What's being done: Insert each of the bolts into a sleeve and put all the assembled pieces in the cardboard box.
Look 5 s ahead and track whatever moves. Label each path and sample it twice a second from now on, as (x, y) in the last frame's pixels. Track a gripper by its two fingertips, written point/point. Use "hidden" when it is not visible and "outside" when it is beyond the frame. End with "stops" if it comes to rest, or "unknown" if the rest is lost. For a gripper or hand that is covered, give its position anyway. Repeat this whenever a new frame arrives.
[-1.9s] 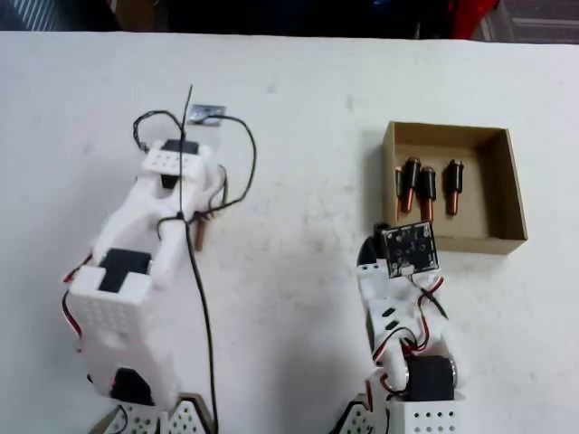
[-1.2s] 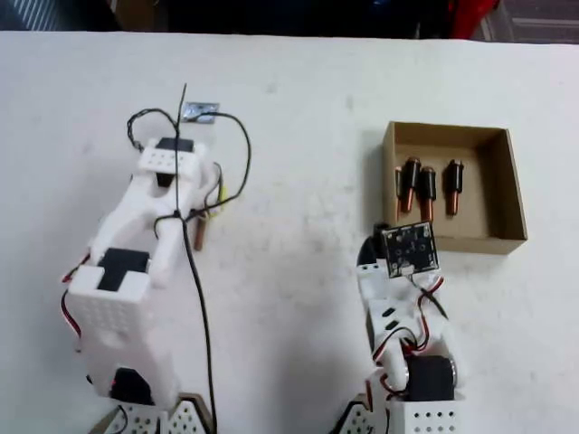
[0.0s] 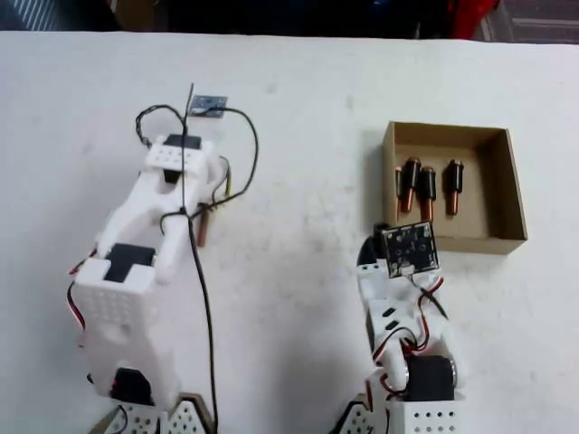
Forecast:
copper-colored bolt: (204, 222) (183, 220) (160, 233) hidden hidden hidden hidden (233, 156) (244, 159) (263, 164) (269, 169)
black sleeve: (382, 237) (360, 239) (318, 247) (287, 249) (284, 228) (287, 217) (281, 223) (275, 229) stops
left gripper: (201, 208)/(214, 210) (181, 201)/(195, 204) (161, 212)/(175, 218) (153, 245)/(168, 250) (156, 235)/(172, 238) (172, 205)/(189, 208) (193, 181)/(213, 184) (214, 157)/(236, 161) (234, 149)/(257, 153) (254, 152)/(277, 157) (259, 158)/(283, 163)
right gripper: (370, 238)/(389, 233) (348, 241)/(367, 234) (307, 251)/(326, 241) (276, 252)/(294, 239) (272, 229)/(292, 218) (274, 217)/(296, 208) (268, 223)/(290, 214) (262, 229)/(284, 220) stops

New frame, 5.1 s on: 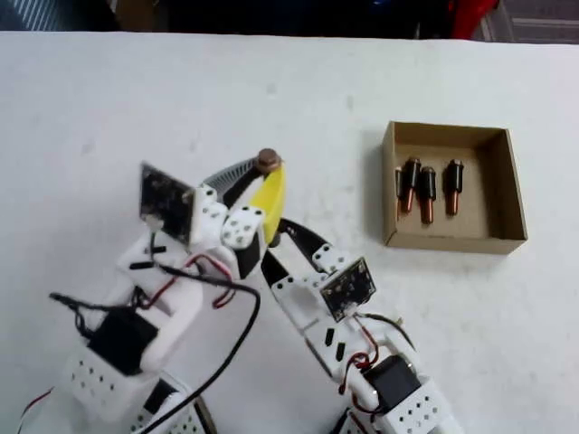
copper-colored bolt: (269, 170) (263, 180) (269, 190) (270, 206) (271, 222) (272, 239) (273, 240) (274, 241) (286, 237) (314, 223) (345, 208)
black sleeve: (272, 231) (271, 232) (272, 232) (272, 234) (272, 235) (271, 236) (272, 237) (273, 239) (285, 235) (314, 222) (345, 207)
left gripper: (259, 159)/(282, 165) (253, 169)/(276, 175) (260, 179)/(281, 184) (258, 176)/(286, 184) (255, 174)/(290, 184) (253, 171)/(295, 184) (216, 185)/(244, 193) (178, 199)/(193, 202) (157, 213)/(164, 213) (161, 229)/(169, 229) (163, 243)/(172, 244)
right gripper: (261, 232)/(282, 221) (259, 232)/(280, 221) (261, 232)/(282, 222) (260, 234)/(283, 222) (260, 235)/(283, 223) (260, 237)/(283, 223) (260, 238)/(283, 225) (261, 240)/(282, 228) (273, 235)/(294, 225) (301, 223)/(323, 215) (333, 208)/(354, 203)

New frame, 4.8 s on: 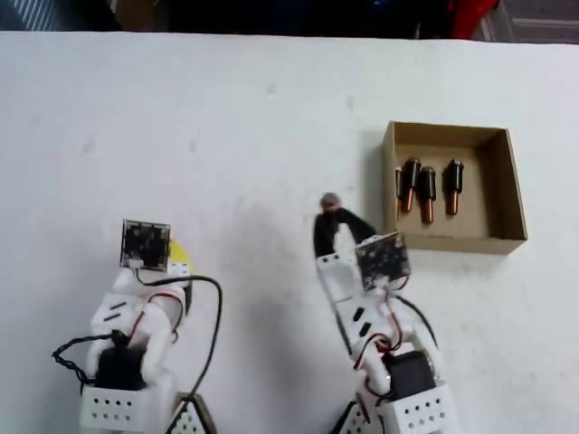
copper-colored bolt: (331, 215) (366, 198) (400, 180) (435, 163) hidden hidden hidden hidden (473, 196) hidden hidden
black sleeve: (331, 214) (366, 197) (400, 179) (435, 161) hidden hidden hidden hidden hidden hidden hidden
assembled bolt and sleeve: (454, 187) hidden hidden hidden hidden (450, 187) (446, 186) (439, 186) (437, 185) hidden hidden
left gripper: (163, 238)/(172, 239) (163, 252)/(171, 253) (163, 266)/(171, 268) (163, 280)/(170, 282) (163, 282)/(171, 284) (164, 283)/(171, 285) (164, 283)/(171, 285) (164, 283)/(171, 285) (164, 283)/(171, 285) (164, 283)/(171, 285) (154, 282)/(162, 283)
right gripper: (318, 215)/(340, 210) (354, 197)/(375, 192) (390, 178)/(410, 175) (426, 159)/(445, 157) (443, 169)/(461, 170) (457, 178)/(475, 181) (461, 180)/(479, 183) (453, 182)/(480, 186) (450, 178)/(480, 182) (442, 157)/(474, 158) (422, 138)/(456, 137)

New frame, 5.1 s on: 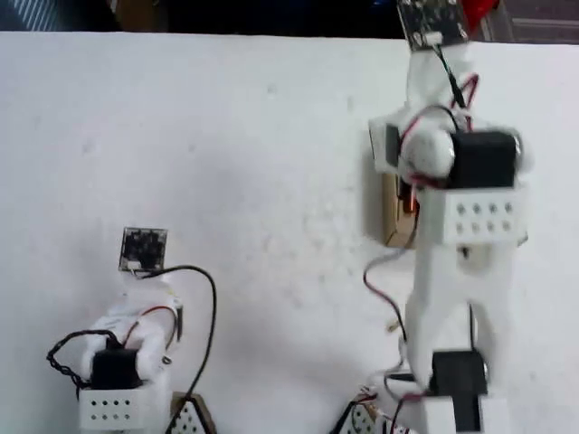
right gripper: (417, 135)/(451, 133) (411, 172)/(436, 171) (404, 209)/(421, 209) (398, 246)/(406, 247) (407, 256)/(415, 257) (403, 256)/(411, 256) (384, 253)/(392, 252) (372, 271)/(380, 270) (367, 283)/(375, 282) (367, 290)/(375, 289) (366, 297)/(375, 296)

